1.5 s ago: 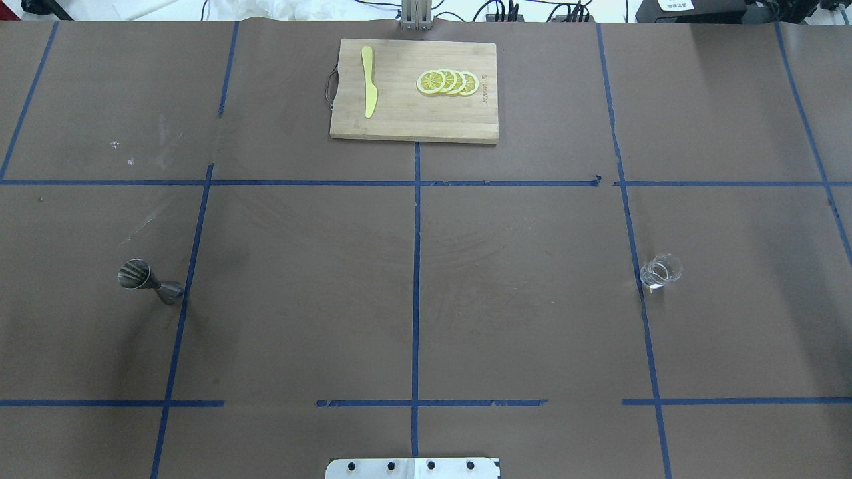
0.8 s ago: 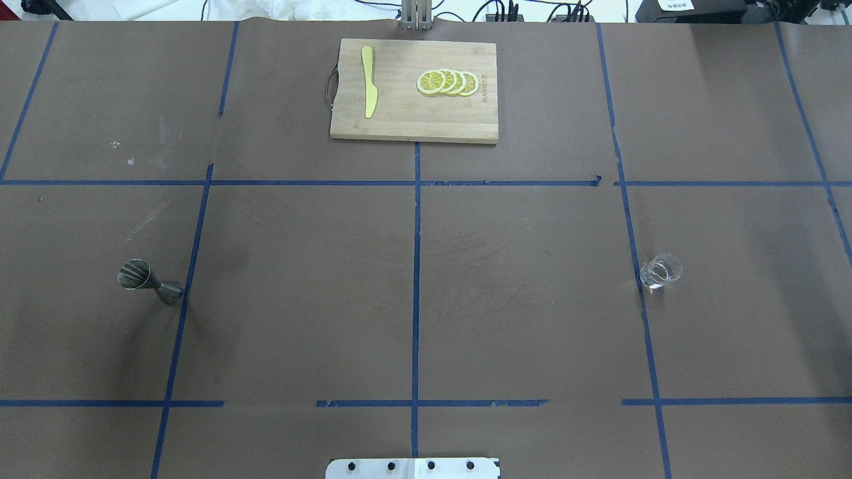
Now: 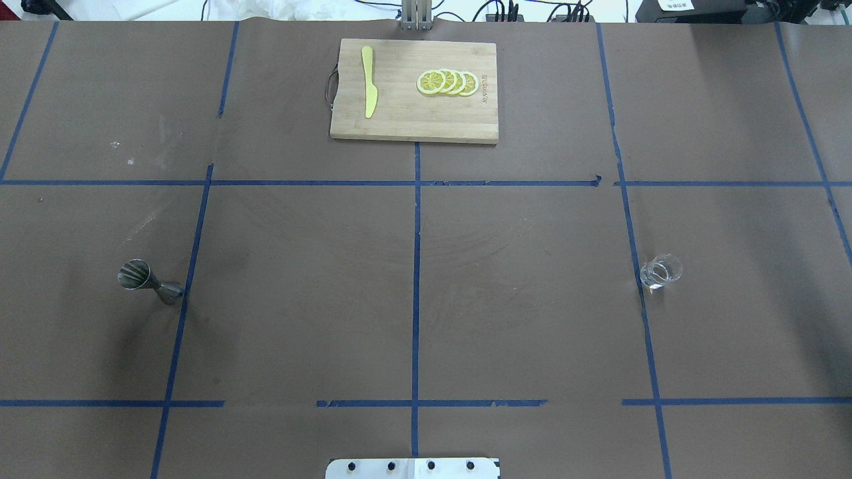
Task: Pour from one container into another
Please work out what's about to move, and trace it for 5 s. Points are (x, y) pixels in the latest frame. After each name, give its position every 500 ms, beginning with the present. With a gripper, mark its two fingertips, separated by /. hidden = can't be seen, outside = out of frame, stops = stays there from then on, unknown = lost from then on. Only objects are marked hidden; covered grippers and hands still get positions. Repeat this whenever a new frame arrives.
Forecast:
robot's left gripper: outside outside outside outside outside/(4, 157) (24, 187)/(81, 206) (80, 231)/(133, 247) (105, 250)/(155, 260) (105, 256)/(156, 265) (109, 262)/(159, 271) (122, 271)/(171, 281)

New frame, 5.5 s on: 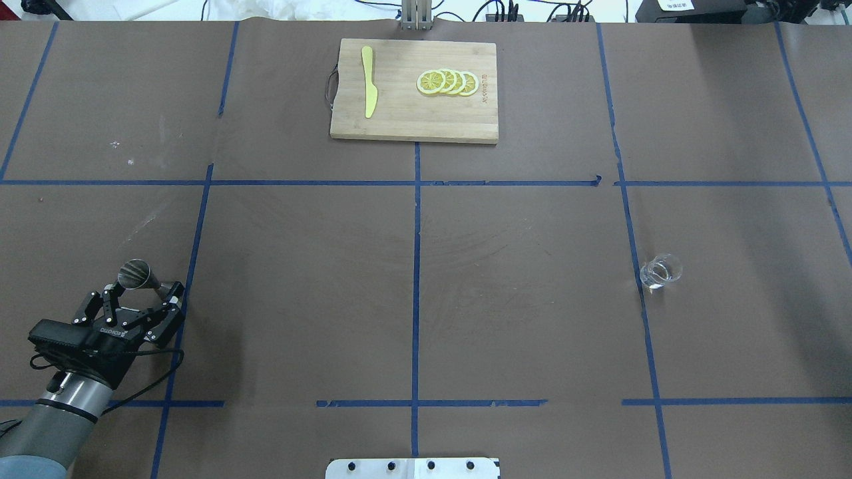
steel double-cone jigger: (150, 282) (150, 282) (150, 282) (150, 282) (150, 281) (149, 278) (144, 272) (145, 260) (180, 237) (257, 210) (330, 191)
robot's left gripper: (133, 276)/(182, 285) (140, 277)/(185, 286) (141, 278)/(184, 287) (144, 278)/(183, 287) (147, 278)/(182, 287) (159, 276)/(169, 279) (153, 269)/(163, 272) (157, 254)/(167, 259) (188, 233)/(196, 242) (270, 211)/(275, 221) (349, 192)/(353, 203)

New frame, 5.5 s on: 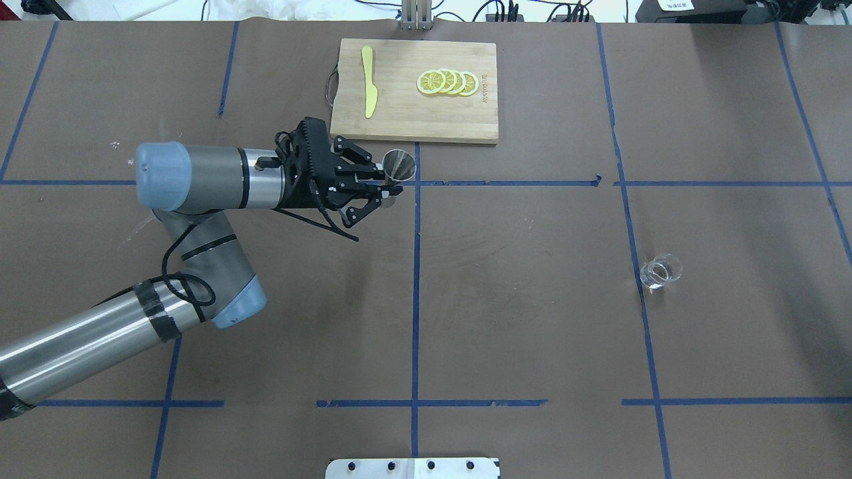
steel double-cone jigger: (398, 174) (442, 174) (445, 182) (445, 187) (444, 188) (441, 187) (439, 187) (437, 187) (433, 186) stops
robot's left gripper: (414, 177)/(416, 189) (446, 179)/(449, 191) (444, 188)/(447, 199) (443, 195)/(446, 206) (443, 195)/(446, 206) (442, 193)/(444, 204) (437, 194)/(440, 205) (436, 194)/(439, 205) (432, 193)/(434, 204) stops
robot's right gripper: outside outside outside outside (807, 170)/outside (728, 211)/(782, 214) (682, 236)/(735, 240) (662, 251)/(717, 254) (653, 258)/(708, 258) (637, 260)/(689, 260) (639, 263)/(691, 262)

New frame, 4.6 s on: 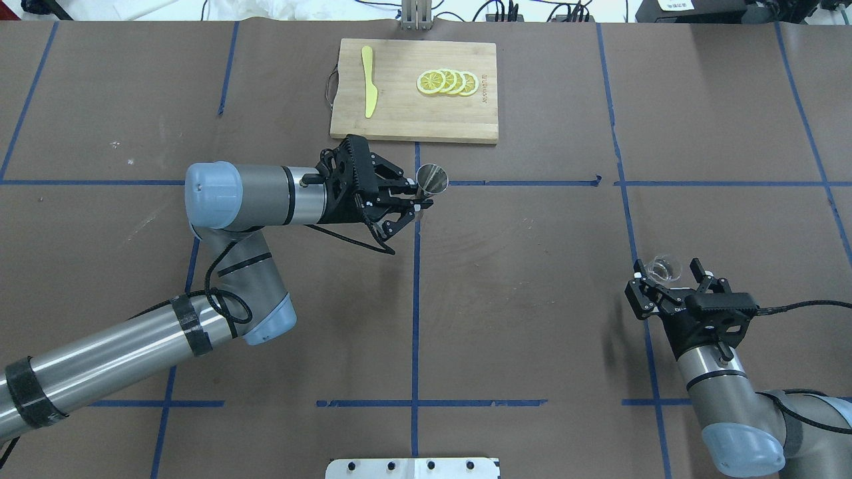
small clear glass cup: (660, 273) (660, 273) (660, 273) (660, 273) (660, 273) (659, 273) (657, 245) (632, 211) (587, 171) (543, 132) (524, 121)
robot's right gripper: (638, 261)/(690, 260) (638, 263)/(690, 262) (631, 265)/(682, 264) (639, 261)/(671, 260) (643, 260)/(670, 260) (644, 252)/(671, 252) (645, 231)/(674, 230) (629, 209)/(660, 202) (566, 165)/(598, 156) (525, 126)/(559, 120) (506, 110)/(540, 104)

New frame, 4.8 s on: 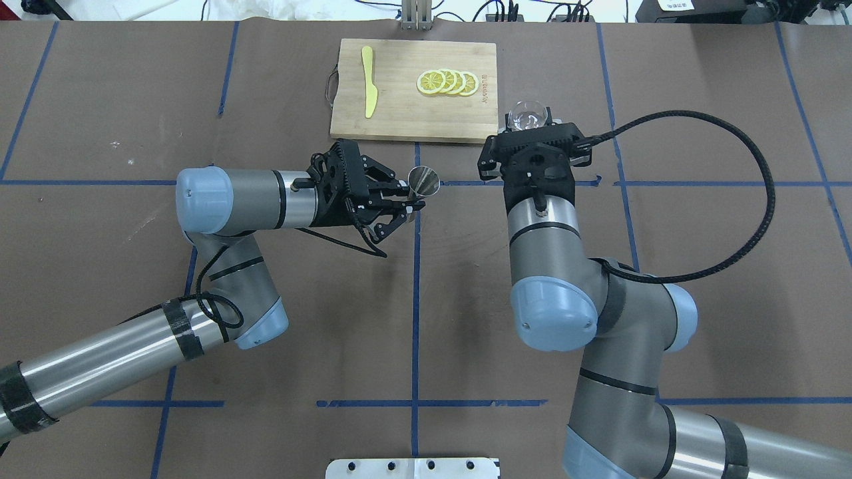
small clear glass cup: (527, 121) (521, 123) (512, 135) (488, 150) (470, 160) (463, 160) (457, 159) (452, 159) (447, 158) (446, 158) (450, 152)
robot's right gripper: (511, 114)/(545, 109) (507, 118)/(541, 110) (488, 139)/(520, 127) (469, 153)/(498, 140) (463, 158)/(490, 142) (452, 158)/(478, 142) (446, 158)/(470, 141) (446, 156)/(469, 137) (445, 155)/(466, 135) (442, 151)/(460, 130) (443, 149)/(460, 128)

